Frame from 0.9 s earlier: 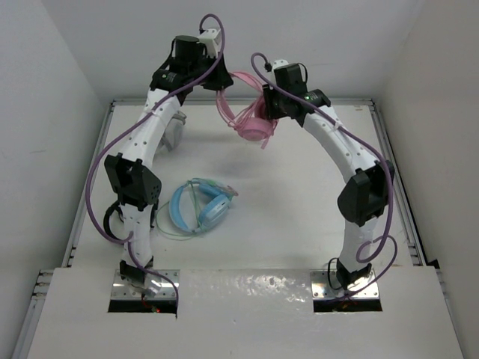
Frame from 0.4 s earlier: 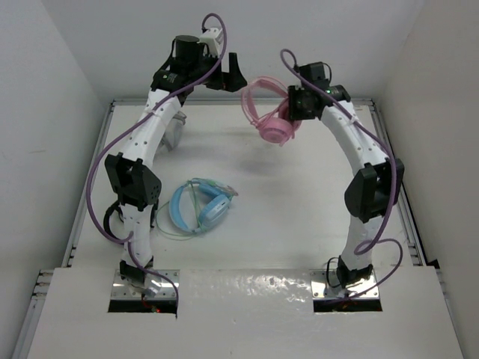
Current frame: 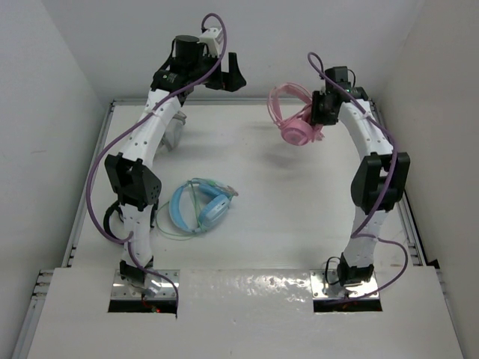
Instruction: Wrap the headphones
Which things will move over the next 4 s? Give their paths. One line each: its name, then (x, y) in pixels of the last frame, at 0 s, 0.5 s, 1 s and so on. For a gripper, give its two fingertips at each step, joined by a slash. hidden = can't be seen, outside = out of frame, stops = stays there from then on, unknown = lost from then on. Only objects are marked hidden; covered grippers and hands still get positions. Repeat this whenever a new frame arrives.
pink headphones: (296, 114) (325, 114) (330, 122) (337, 128) (340, 132) (340, 141) (341, 144) stops
robot's left gripper: (225, 79)/(246, 83) (225, 79)/(246, 84) (224, 80)/(246, 85) (223, 82)/(245, 87) (222, 83)/(244, 88) (222, 86)/(243, 90) (222, 86)/(243, 91) (201, 94)/(224, 105) (161, 153)/(186, 167)
robot's right gripper: (313, 123)/(320, 123) (339, 124)/(345, 126) (348, 132)/(355, 134) (355, 140)/(362, 143) (350, 137)/(369, 148) (350, 146)/(369, 160) (358, 132)/(380, 147) (354, 154)/(376, 171) (349, 176)/(371, 193)

